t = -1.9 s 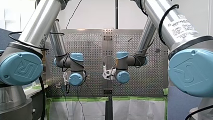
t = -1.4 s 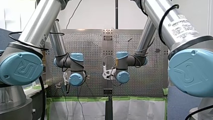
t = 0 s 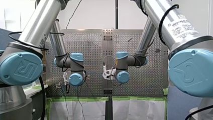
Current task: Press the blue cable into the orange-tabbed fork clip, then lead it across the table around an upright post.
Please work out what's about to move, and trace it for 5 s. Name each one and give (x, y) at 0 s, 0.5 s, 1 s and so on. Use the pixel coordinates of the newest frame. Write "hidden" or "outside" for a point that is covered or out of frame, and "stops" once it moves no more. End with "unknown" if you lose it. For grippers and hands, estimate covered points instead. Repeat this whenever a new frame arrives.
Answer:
robot's right gripper: (114, 71) (114, 71) (114, 71) (114, 71) (114, 71) (114, 71) (114, 71) (114, 78) (114, 78) (114, 78) (115, 73)

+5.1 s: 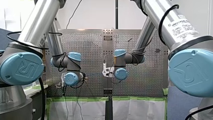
blue cable: (77, 93) (75, 90) (73, 92) (71, 94) stops
robot's left gripper: (83, 76) (81, 70) (78, 72) (75, 77) (75, 82) (75, 84) (76, 83) (76, 81) (75, 81) (74, 83) (74, 83)
robot's right gripper: (115, 70) (112, 63) (108, 71) (106, 80) (106, 86) (106, 83) (108, 82) (109, 82) (109, 82) (109, 83) (108, 84)

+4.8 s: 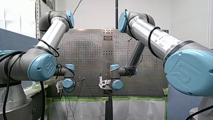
blue cable: (70, 95) (70, 95) (70, 95) (71, 95) (72, 95) (72, 95) (72, 95) (73, 95) (75, 94) (77, 94) (77, 94)
robot's left gripper: (73, 84) (74, 83) (75, 81) (76, 81) (76, 82) (75, 84) (73, 87) (77, 83) (78, 81) stops
robot's right gripper: (108, 83) (109, 86) (112, 85) (114, 86) (115, 85) stops

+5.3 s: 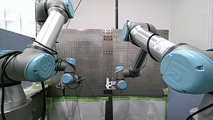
robot's left gripper: (80, 80) (79, 82) (79, 82) (79, 83) (83, 78) (90, 76) (89, 79) (90, 81) stops

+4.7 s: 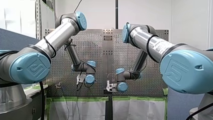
blue cable: (77, 94) (77, 94) (77, 94) (77, 93) (77, 93) (77, 93) (78, 92) (79, 89) (80, 86) (81, 84) (82, 81)
robot's left gripper: (91, 79) (91, 80) (89, 80) (90, 80) (90, 80) (91, 81) (95, 75) (97, 67) (97, 58) (96, 45) (97, 36)
robot's right gripper: (115, 87) (115, 88) (115, 88) (115, 88) (115, 88) (116, 89) (116, 82) (114, 73) (113, 62) (114, 51) (115, 37)

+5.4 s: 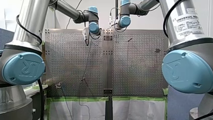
blue cable: (82, 79) (83, 78) (83, 78) (84, 77) (85, 77) (85, 76) (86, 75) (87, 75) stops
robot's left gripper: (98, 32) (102, 32) (109, 32) (114, 30) (119, 34) (122, 35) (122, 30) (122, 38) (122, 43) (121, 45) (120, 45)
robot's right gripper: (118, 26) (128, 18) (134, 21) (136, 24) (140, 27) (143, 29) (146, 32) (148, 34) (149, 38) (149, 42) (149, 51)

